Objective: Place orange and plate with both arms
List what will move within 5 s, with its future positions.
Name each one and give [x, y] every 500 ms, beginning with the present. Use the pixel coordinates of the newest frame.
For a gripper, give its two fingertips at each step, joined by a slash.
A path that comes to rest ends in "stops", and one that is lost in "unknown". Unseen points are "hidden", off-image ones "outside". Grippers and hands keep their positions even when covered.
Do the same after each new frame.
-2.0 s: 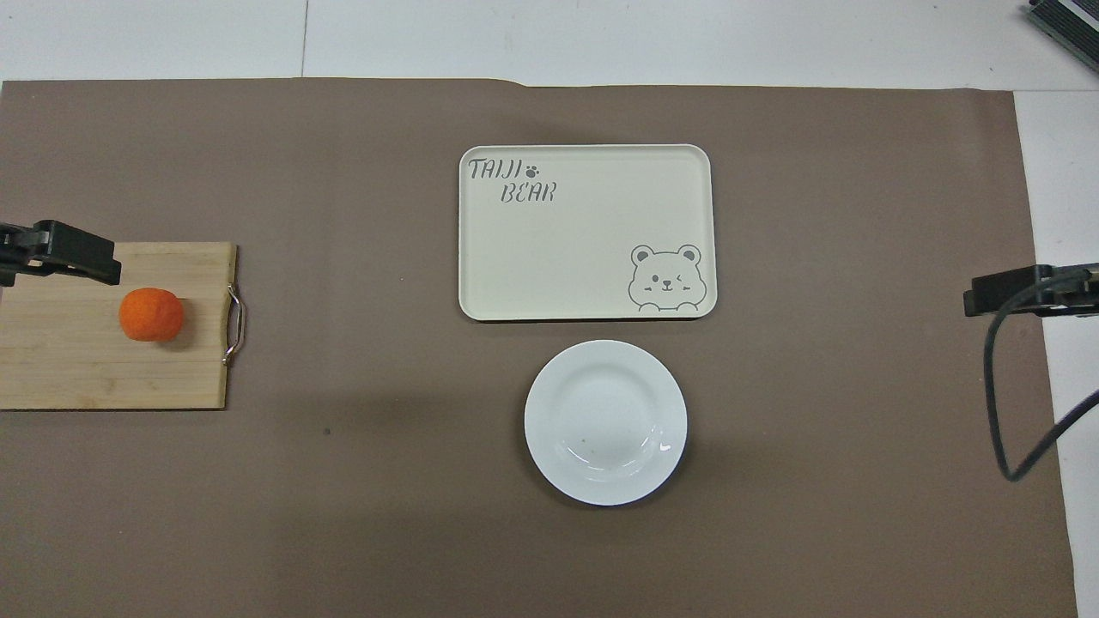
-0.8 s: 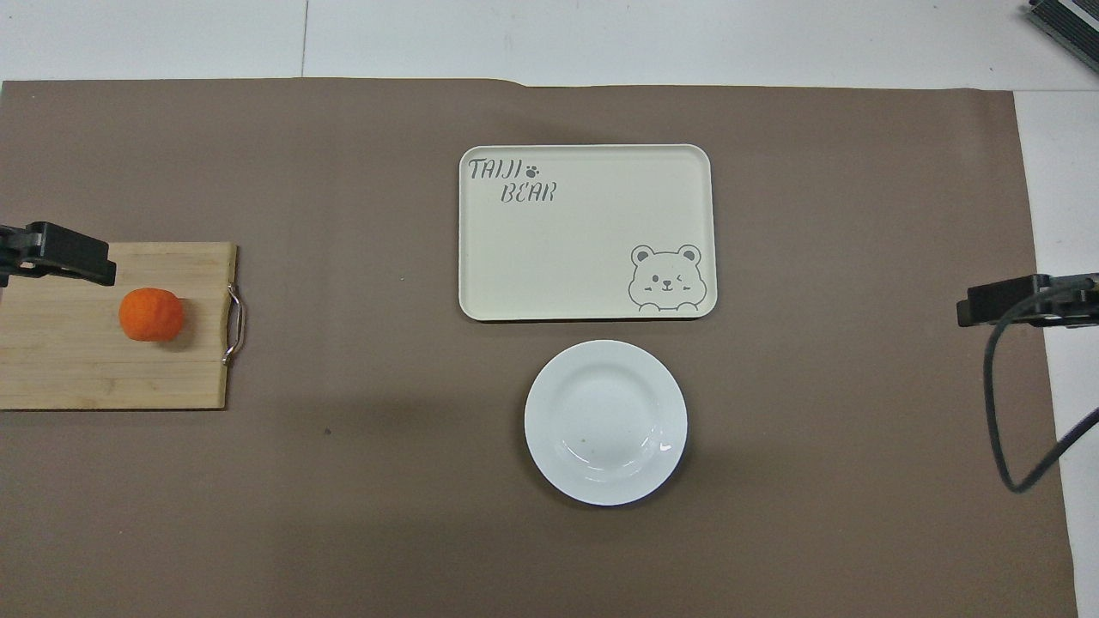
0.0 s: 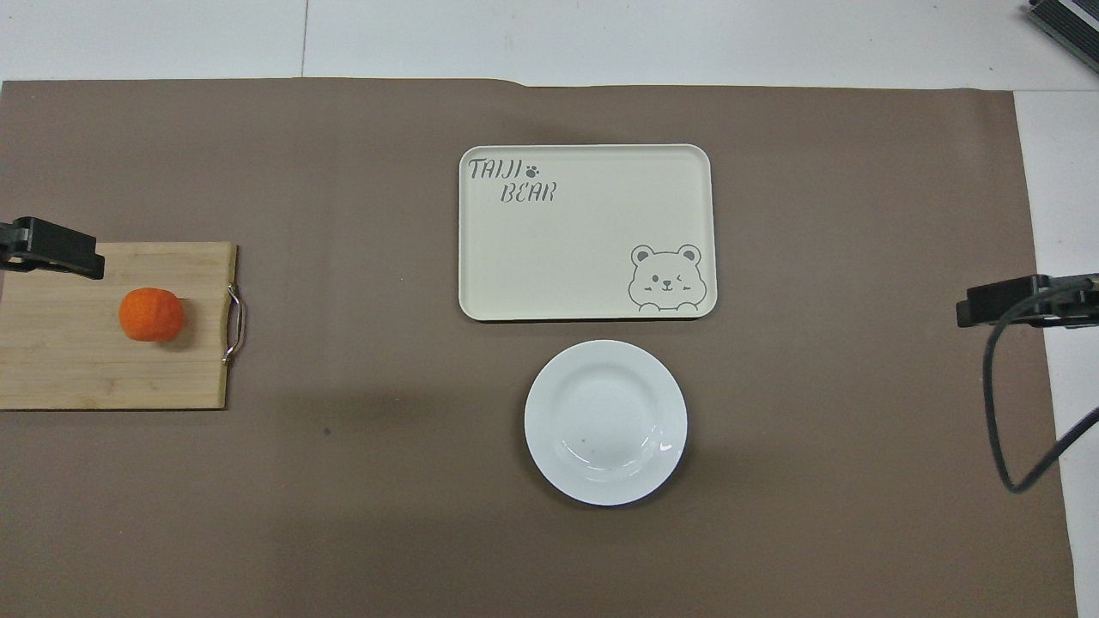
orange: [151, 314] [151, 314] [151, 314] [151, 314] [151, 314] [151, 314] [150, 314] [148, 313] [133, 300] [106, 273] [138, 264]
robot's left gripper: [83, 260]/outside [84, 261]/outside [106, 268]/[27, 266] [131, 274]/[60, 274] [158, 285]/[92, 285] [172, 298]/[108, 298] [180, 307]/[121, 308] [175, 306]/[127, 308] [144, 276]/[90, 276] [106, 256]/[42, 255] [184, 256]/[117, 255]

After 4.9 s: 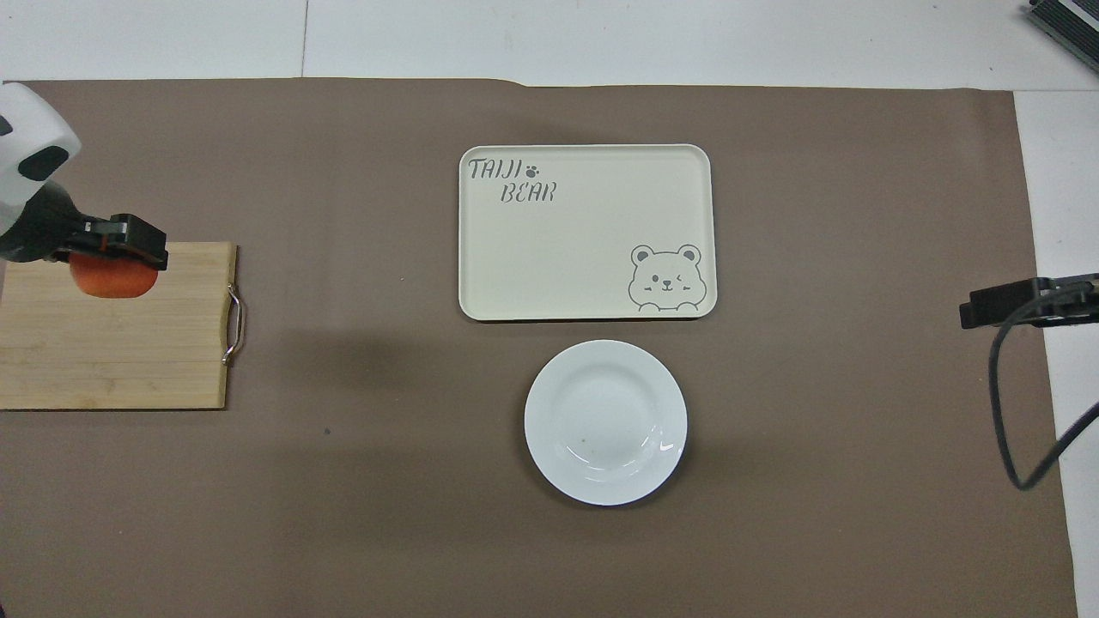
orange: [115, 263] [228, 273] [350, 307] [453, 362] hidden hidden hidden [601, 390] stops
robot's left gripper: [162, 256]/[95, 255] [270, 268]/[204, 264] [387, 303]/[328, 296] [494, 364]/[441, 359] [566, 386]/[515, 384] [615, 404]/[566, 408] [625, 399]/[564, 408] [580, 356]/[514, 372] [461, 264]/[388, 287] [304, 225]/[222, 225] [181, 231]/[96, 230]
robot's right gripper: [1069, 314]/[971, 316] [1069, 314]/[971, 316] [1070, 315]/[971, 316] [1070, 315]/[972, 317] [1070, 315]/[972, 317] [1069, 316]/[970, 318] [1070, 317]/[972, 318] [1067, 315]/[969, 318] [954, 340]/[881, 338] [859, 358]/[814, 367] [790, 388]/[755, 396]

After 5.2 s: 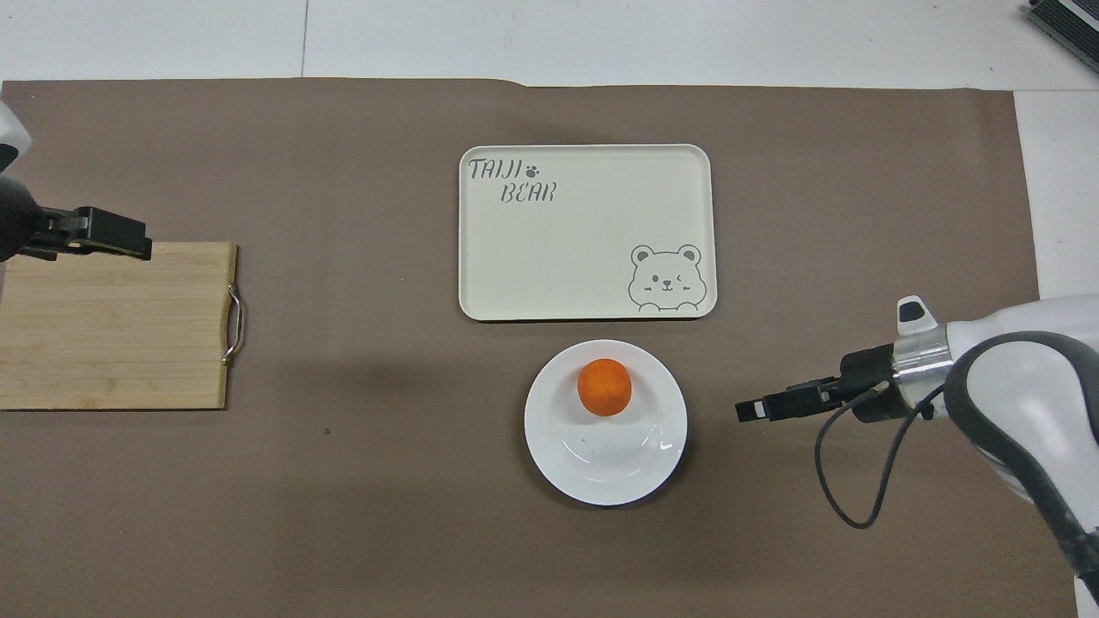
orange: [604, 388] [604, 388] [604, 388] [604, 388] [604, 388] [603, 388] [591, 384] [562, 404] [550, 421] [558, 391] [558, 323]
white round plate: [604, 422] [604, 422] [604, 422] [604, 422] [604, 422] [603, 423] [594, 422] [584, 422] [583, 417] [582, 396] [580, 331]
robot's left gripper: [142, 243]/[52, 244] [104, 300]/[8, 302] [107, 295]/[11, 296] stops
robot's right gripper: [772, 400]/[741, 409] [724, 417]/[697, 425] [703, 428]/[678, 433] [683, 436]/[658, 437] [684, 434]/[658, 429] [659, 428]/[632, 422] [647, 427]/[626, 424] [635, 425]/[634, 425] [634, 422]/[633, 422] [637, 393]/[635, 393] [635, 346]/[634, 346]

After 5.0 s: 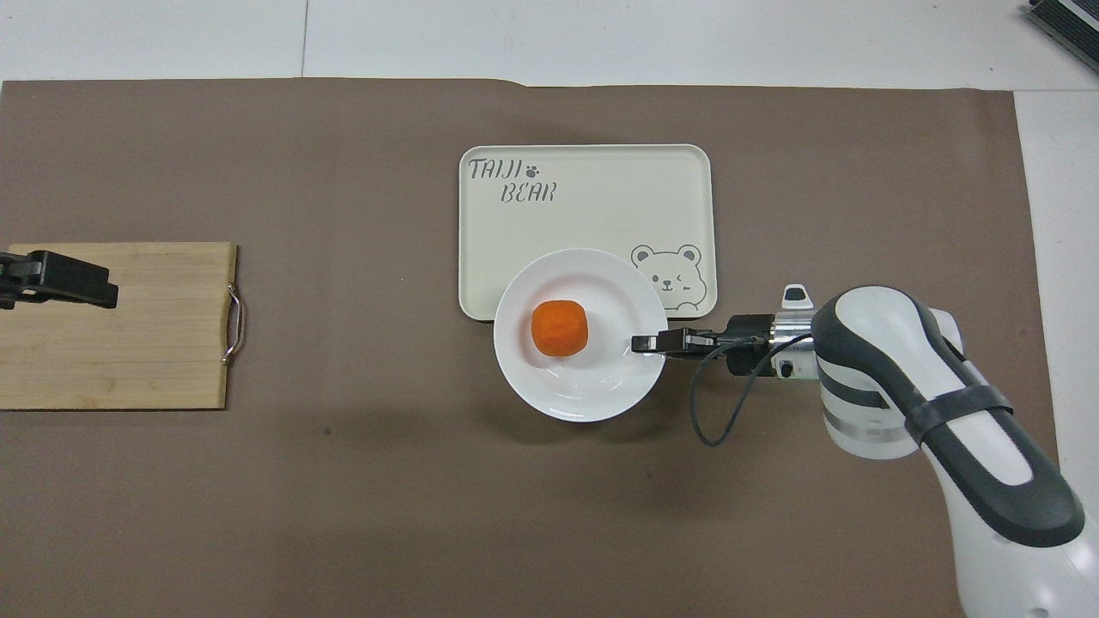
orange: [558, 328] [555, 250] [561, 180] [557, 215] [561, 222] stops
white round plate: [580, 335] [578, 265] [584, 200] [584, 237] [586, 247] stops
robot's right gripper: [635, 350]/[633, 349] [634, 261]/[633, 260] [635, 223]/[634, 221] [636, 256]/[634, 254] [648, 260]/[634, 251] [700, 239]/[663, 225] [793, 225]/[736, 221] [910, 244]/[838, 247] [1029, 279]/[946, 276] [1093, 293]/[993, 288] [1067, 295]/[970, 290]

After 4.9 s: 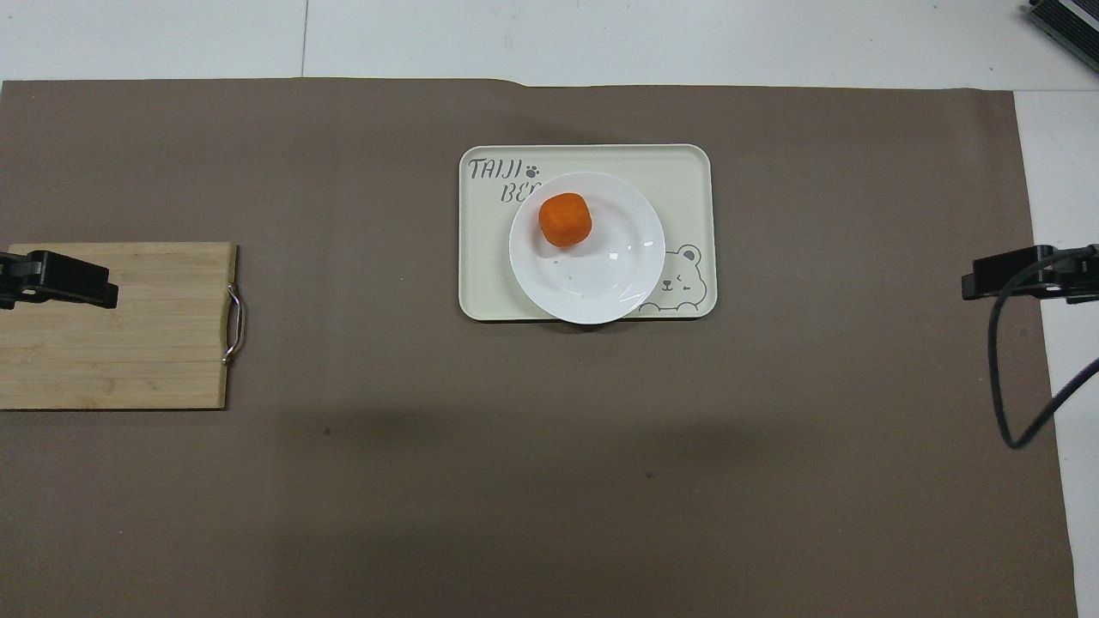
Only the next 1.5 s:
robot's right gripper: [1067, 295]/[970, 290] [1073, 297]/[975, 295] [1075, 305]/[977, 306] [1072, 315]/[974, 316]

